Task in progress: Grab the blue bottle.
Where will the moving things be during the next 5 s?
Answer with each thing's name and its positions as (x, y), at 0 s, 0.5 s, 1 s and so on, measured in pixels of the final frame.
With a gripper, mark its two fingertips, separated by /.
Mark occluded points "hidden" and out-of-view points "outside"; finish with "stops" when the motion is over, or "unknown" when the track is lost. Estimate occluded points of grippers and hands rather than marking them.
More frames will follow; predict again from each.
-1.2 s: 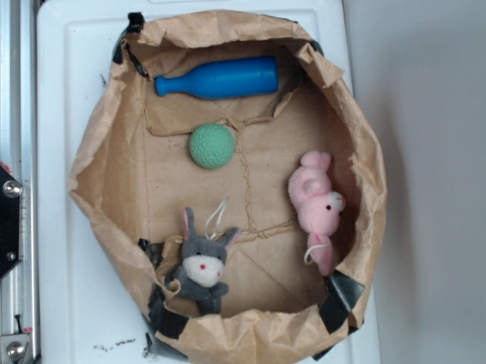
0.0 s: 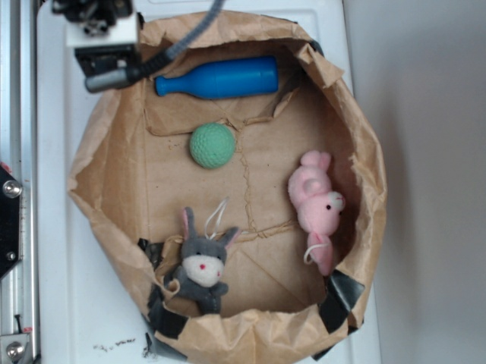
blue plastic bottle: (218, 78) (218, 78) (218, 78) (218, 78) (218, 78) hidden hidden hidden (217, 79) (216, 80) (225, 88)
black robot gripper: (114, 64)/(114, 4) (172, 108)/(179, 38) (230, 152)/(245, 72) (239, 127)/(249, 46) (240, 127)/(250, 47) (235, 158)/(246, 80) (234, 197)/(246, 119) (243, 205)/(256, 128) (245, 163)/(256, 85) (247, 123)/(253, 55) (258, 121)/(264, 68)

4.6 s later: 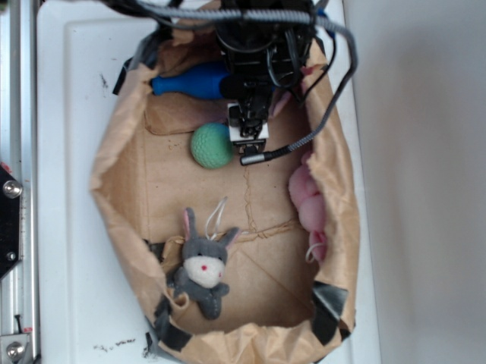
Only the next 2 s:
blue plastic bottle: (216, 80) (228, 90) (231, 94) (221, 93) (204, 98)
black robot gripper: (248, 121)/(254, 59) (261, 121)/(267, 71) (266, 119)/(272, 76) (260, 116)/(265, 74) (246, 126)/(251, 77)

